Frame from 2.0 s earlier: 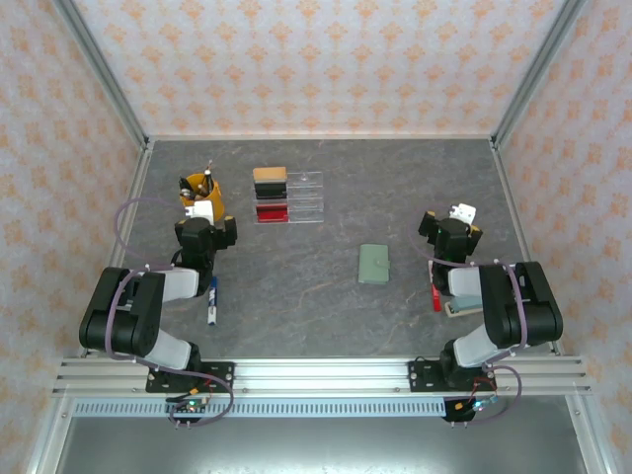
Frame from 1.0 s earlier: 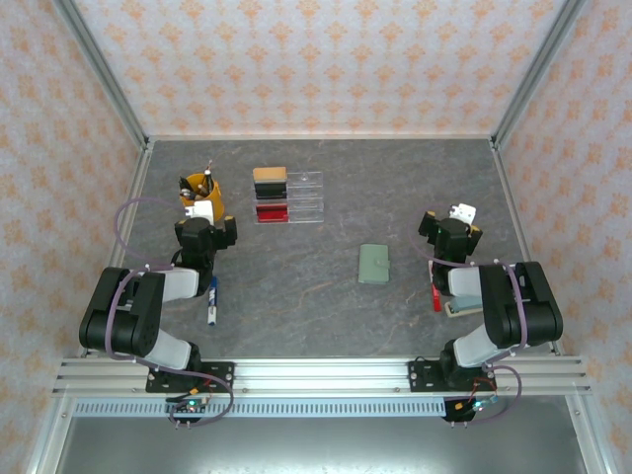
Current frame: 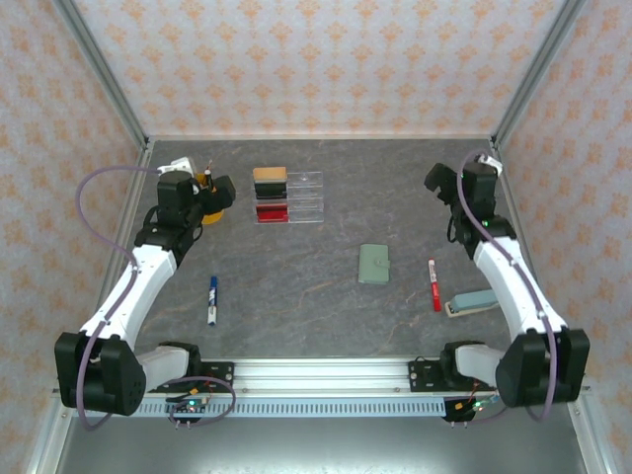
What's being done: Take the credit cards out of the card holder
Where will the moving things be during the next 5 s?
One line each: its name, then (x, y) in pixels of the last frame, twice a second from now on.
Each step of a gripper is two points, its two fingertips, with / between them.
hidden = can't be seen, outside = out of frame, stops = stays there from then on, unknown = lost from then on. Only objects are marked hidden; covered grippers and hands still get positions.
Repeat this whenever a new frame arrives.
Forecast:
green card holder: (373, 264) (373, 264) (366, 262) (337, 258) (336, 258) (336, 258) (338, 257) (340, 250) stops
robot's left gripper: (190, 194)/(224, 182) (221, 212)/(251, 199) (265, 233)/(293, 222) (295, 253)/(317, 243) (312, 260)/(325, 252) (319, 258)/(329, 251) (327, 259)/(336, 253) (333, 249)/(336, 247) stops
robot's right gripper: (440, 172)/(472, 192) (381, 231)/(405, 243) (370, 260)/(387, 266) (336, 251)/(352, 255) (352, 247)/(364, 251) (352, 256)/(362, 259) (351, 258)/(360, 260) (358, 245)/(368, 248) (344, 245)/(351, 248) (344, 249)/(351, 251) (352, 246)/(352, 246)

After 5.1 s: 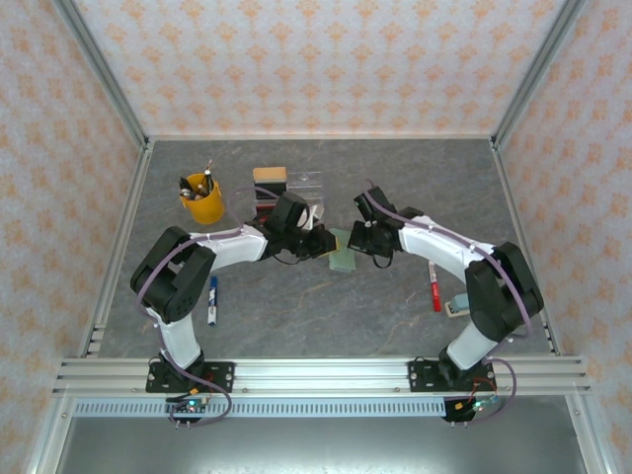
robot's right gripper: (359, 245)/(359, 245) (353, 244)/(364, 248) (343, 248)/(351, 251) (348, 252)/(349, 252) (351, 251)/(351, 251) (368, 258)/(369, 258) (344, 248)/(355, 251) (340, 247)/(355, 251) (346, 246)/(349, 247) (357, 244)/(357, 244) (356, 245)/(365, 248)

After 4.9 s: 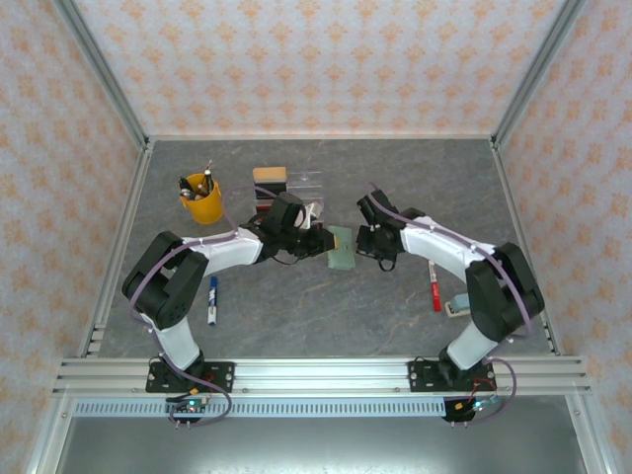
green card holder: (341, 248) (340, 247) (339, 250) (337, 251) (335, 250) (333, 243) (335, 244) (338, 247) (341, 249) (343, 249) (325, 254)
robot's left gripper: (335, 247)/(337, 246) (335, 246)/(337, 246) (334, 248)/(336, 248) (331, 248)/(333, 248) (325, 243)/(327, 242) (325, 237)/(327, 236) (329, 242)/(331, 242) (331, 244)/(332, 243) (331, 244)/(333, 243) (304, 247)/(325, 238) (280, 245)/(307, 232)
robot's right gripper: (365, 250)/(369, 251) (345, 243)/(357, 249) (344, 246)/(352, 251) (347, 248)/(348, 248) (364, 262)/(364, 262) (357, 250)/(368, 255) (341, 241)/(356, 246) (352, 246)/(357, 247) (354, 248)/(356, 248) (354, 241)/(355, 241) (337, 239)/(338, 239)

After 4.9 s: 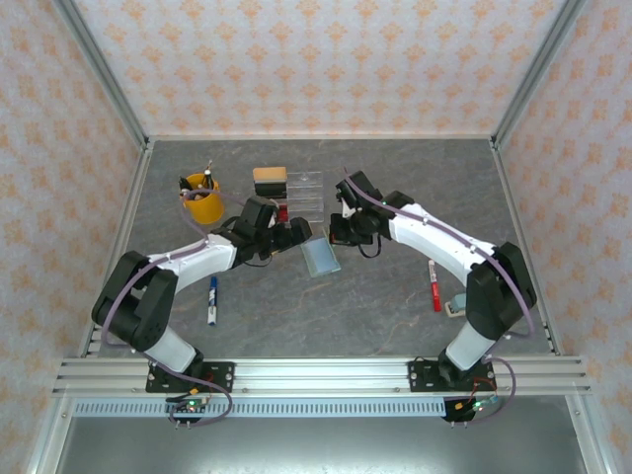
green card holder: (324, 254) (331, 254) (335, 256) (335, 256) (337, 256) (334, 256) (327, 257) stops
robot's left gripper: (281, 246)/(308, 233) (293, 249)/(312, 238) (311, 247)/(322, 241) (311, 250)/(322, 244) (317, 252)/(330, 246) (325, 257)/(337, 252) (327, 257)/(333, 254) (331, 254)/(337, 251) (339, 256)/(351, 251) (323, 228)/(338, 220) (255, 248)/(279, 232)
robot's right gripper: (335, 238)/(335, 238) (369, 246)/(370, 246) (374, 257)/(375, 257) (374, 257)/(374, 257) (374, 259)/(374, 259) (372, 258)/(372, 258) (361, 261)/(363, 261) (359, 245)/(370, 248) (368, 238)/(380, 241) (357, 238)/(369, 242) (309, 243)/(334, 245)

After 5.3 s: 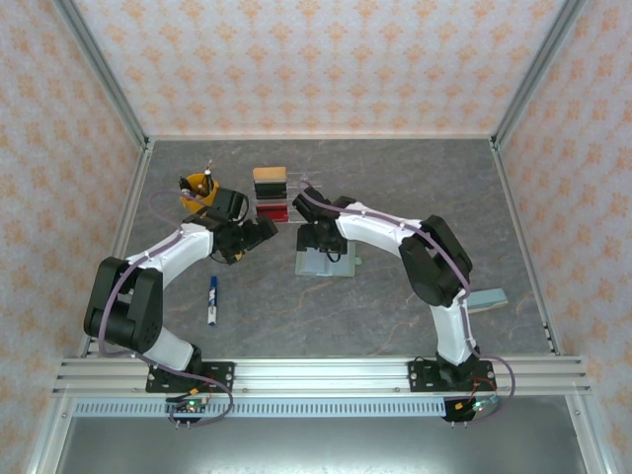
robot's left gripper: (245, 252)/(272, 234) (244, 253)/(272, 236) (255, 255)/(279, 241) (294, 256)/(302, 252) (303, 262)/(310, 258) (305, 264)/(313, 259) (307, 264)/(317, 258) (318, 261)/(331, 255) (335, 260)/(347, 256) (335, 239)/(345, 237) (285, 250)/(296, 245)
robot's right gripper: (307, 246)/(333, 248) (306, 251)/(334, 252) (312, 250)/(330, 251) (319, 250)/(328, 251) (318, 252)/(325, 254) (317, 252)/(325, 254) (318, 235)/(329, 240) (331, 227)/(343, 232) (351, 224)/(363, 229) (355, 223)/(368, 229) (320, 237)/(338, 241)

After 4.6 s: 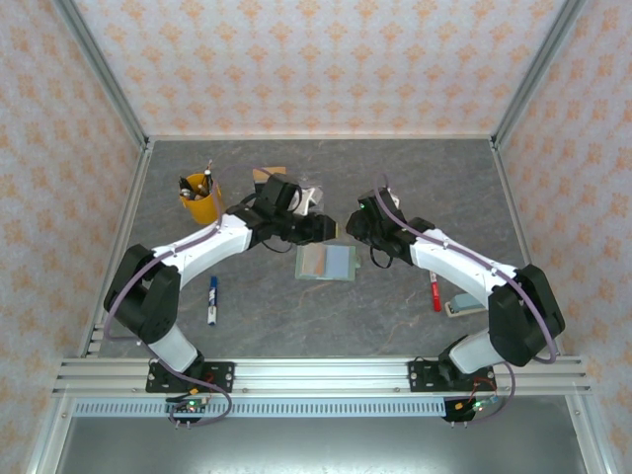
robot's left gripper: (328, 236)/(338, 234) (282, 251)/(293, 246) (276, 254)/(287, 248) (278, 256)/(289, 250) (282, 254)/(292, 249) (299, 254)/(305, 251) (301, 259)/(305, 256) stops
robot's right gripper: (354, 224)/(366, 230) (311, 241)/(334, 245) (311, 251)/(337, 252) (327, 253)/(352, 252) (350, 240)/(372, 241) (326, 247)/(335, 249) (322, 250)/(328, 252) stops

